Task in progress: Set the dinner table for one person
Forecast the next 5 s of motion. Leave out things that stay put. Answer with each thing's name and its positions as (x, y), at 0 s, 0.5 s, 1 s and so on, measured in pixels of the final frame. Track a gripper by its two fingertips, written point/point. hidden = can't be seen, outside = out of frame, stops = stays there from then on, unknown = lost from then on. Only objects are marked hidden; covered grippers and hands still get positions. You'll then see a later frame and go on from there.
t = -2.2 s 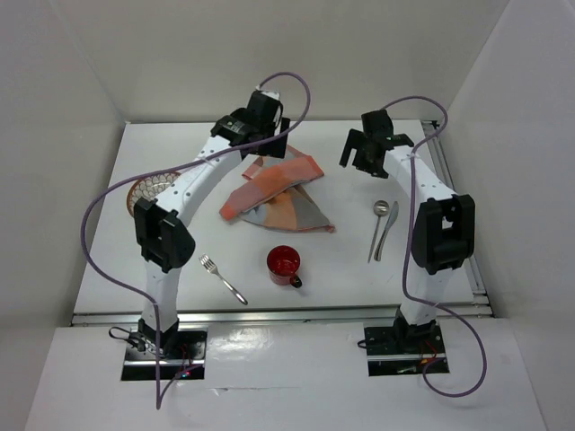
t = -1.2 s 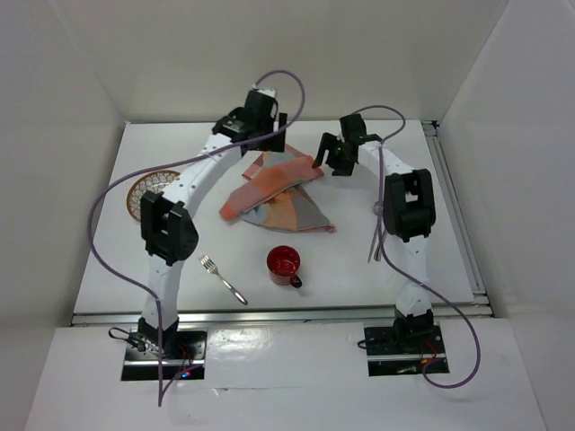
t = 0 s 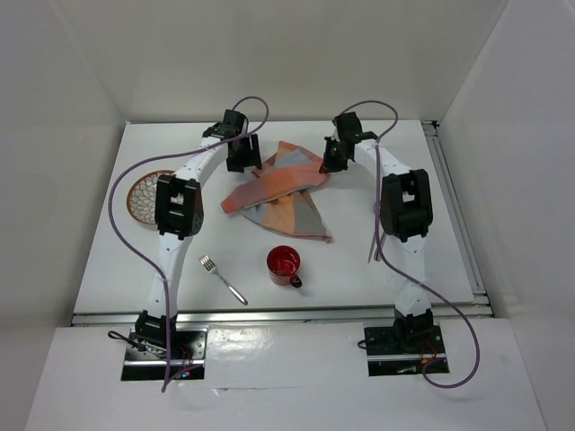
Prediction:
checkered cloth placemat: (280, 192) (282, 183) (278, 156) (276, 146) (278, 167) (280, 191) (280, 199) stops
robot's left gripper: (244, 172)/(261, 168) (267, 173)/(267, 173) (216, 103)/(216, 103) (200, 104)/(200, 104) (185, 119)/(185, 119) (214, 137)/(232, 131) (226, 193)/(232, 192) (211, 215)/(226, 211) (208, 231)/(217, 228) (211, 231)/(212, 231) (198, 234)/(212, 228)
robot's right gripper: (322, 171)/(322, 171) (326, 171)/(326, 171) (352, 120)/(352, 120) (362, 108)/(362, 108) (368, 110)/(368, 110) (336, 139)/(353, 141) (339, 193)/(345, 194) (341, 225)/(358, 231) (348, 231)/(362, 236) (358, 236)/(358, 236) (359, 230)/(359, 230)

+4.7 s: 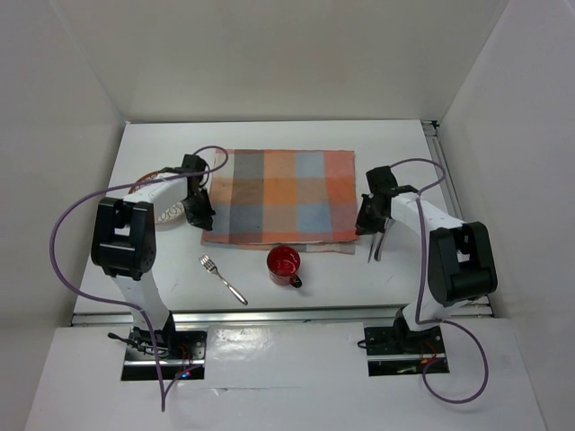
robot's left gripper: (209, 228)/(209, 228) (204, 237)/(210, 235) (202, 240)/(213, 237) (206, 237)/(207, 236) (201, 208)/(202, 207) (199, 217)/(199, 217) (199, 212)/(199, 212) (194, 211)/(195, 211) (191, 219)/(211, 212) (205, 227)/(217, 224) (208, 227)/(219, 224)
robot's right gripper: (359, 232)/(359, 232) (359, 230)/(359, 230) (359, 230)/(359, 230) (359, 230)/(359, 230) (361, 225)/(361, 225) (345, 233)/(354, 236) (349, 236)/(349, 236) (344, 237)/(344, 237) (336, 250)/(354, 255) (349, 236)/(349, 236) (352, 231)/(352, 231)

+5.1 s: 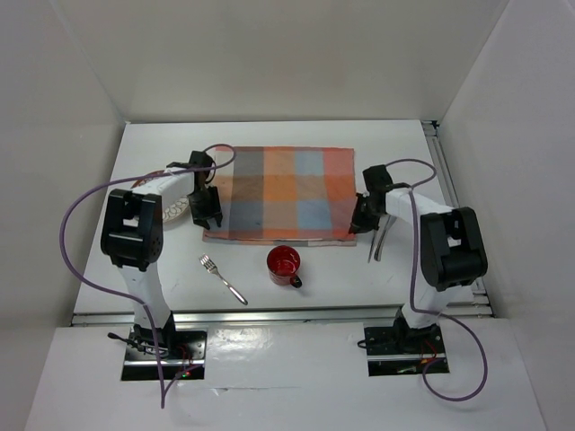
red mug: (284, 266) (284, 266) (284, 264) (284, 261) (296, 184) (332, 153) stops
flower-patterned plate: (160, 197) (160, 197) (160, 197) (160, 197) (160, 197) (160, 197) (160, 197) (160, 197) (167, 191) (181, 181) (208, 176)
robot's left gripper: (208, 227)/(219, 225) (196, 206)/(219, 200) (182, 187)/(207, 180) (180, 192)/(205, 183) (174, 191)/(202, 181) (176, 198)/(202, 188) (156, 205)/(182, 190) (143, 233)/(163, 211) (156, 230)/(167, 214) (164, 203)/(164, 203) (187, 186)/(187, 186)
robot's right gripper: (352, 231)/(352, 231) (337, 194)/(363, 201) (285, 253)/(306, 246) (296, 254)/(296, 254) (305, 189)/(306, 189) (348, 150)/(349, 150) (349, 157)/(350, 157) (334, 151)/(358, 159) (340, 127)/(366, 137) (344, 145)/(371, 154) (362, 186)/(389, 197)

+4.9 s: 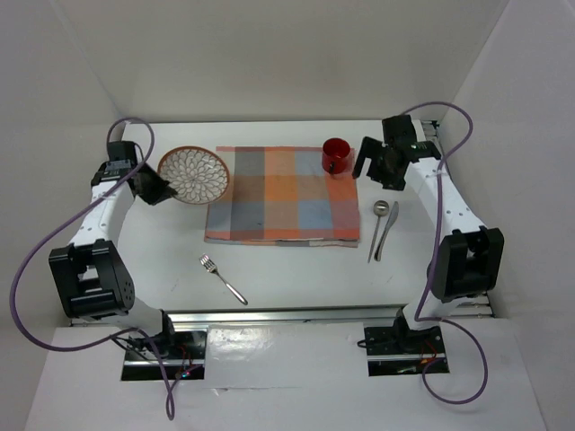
flower-patterned plate: (193, 175) (263, 181) (286, 185) stops
metal spoon: (376, 229) (376, 229) (376, 229) (376, 229) (376, 229) (374, 227) (373, 224) (357, 195) (341, 191) (340, 195) (340, 207)
robot's left gripper: (174, 192)/(174, 192) (246, 182)/(246, 182) (262, 190)/(262, 190) (259, 195)/(273, 189) (240, 188)/(263, 181) (221, 163)/(245, 154) (220, 168)/(244, 160) (213, 164)/(237, 155) (207, 162)/(231, 152) (203, 161)/(227, 150) (204, 165)/(227, 155)
robot's right gripper: (356, 176)/(384, 186) (374, 194)/(400, 207) (377, 210)/(403, 223) (382, 225)/(390, 230) (374, 229)/(385, 235) (370, 228)/(378, 232) (371, 227)/(371, 227) (366, 197)/(366, 197) (340, 192)/(340, 192) (339, 196)/(339, 196) (339, 211)/(339, 211)

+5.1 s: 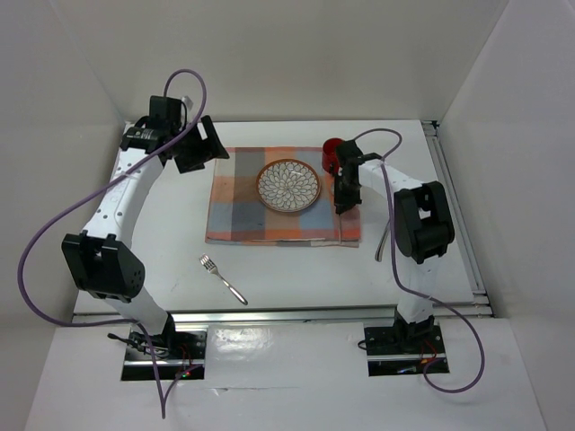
metal table knife: (387, 231) (387, 231) (387, 231) (387, 230) (382, 225) (354, 203) (337, 200) (329, 207) stops
metal fork: (223, 279) (223, 279) (223, 279) (223, 279) (223, 279) (223, 279) (223, 279) (223, 279) (223, 279) (222, 274) (228, 200)
robot's left gripper: (204, 166)/(227, 155) (204, 168)/(228, 158) (206, 169)/(229, 158) (207, 170)/(230, 160) (207, 170)/(230, 160) (207, 170)/(230, 160) (203, 184)/(226, 173) (205, 265)/(229, 252) (210, 282)/(229, 269) (218, 278)/(218, 278) (228, 195)/(228, 195)
robot's right gripper: (339, 211)/(339, 211) (332, 206)/(350, 208) (378, 219)/(398, 230) (380, 233)/(390, 239) (384, 230)/(387, 232) (374, 203)/(377, 205) (333, 207)/(337, 208) (321, 208)/(335, 209) (320, 198)/(338, 200) (324, 191)/(344, 194) (343, 190)/(362, 194)

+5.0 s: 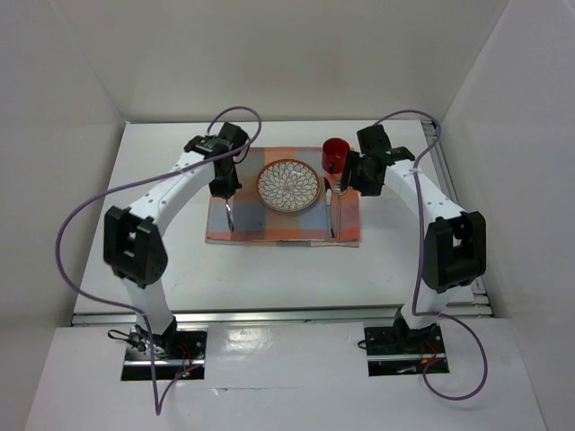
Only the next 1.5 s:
metal fork: (227, 201) (239, 192) (235, 197) (235, 197)
robot's left gripper: (226, 197)/(226, 197) (238, 187)/(238, 187) (232, 195)/(248, 195) (224, 160)/(247, 159)
robot's right gripper: (342, 189)/(361, 194) (353, 196)/(372, 201) (354, 196)/(379, 203) (367, 183)/(395, 195)

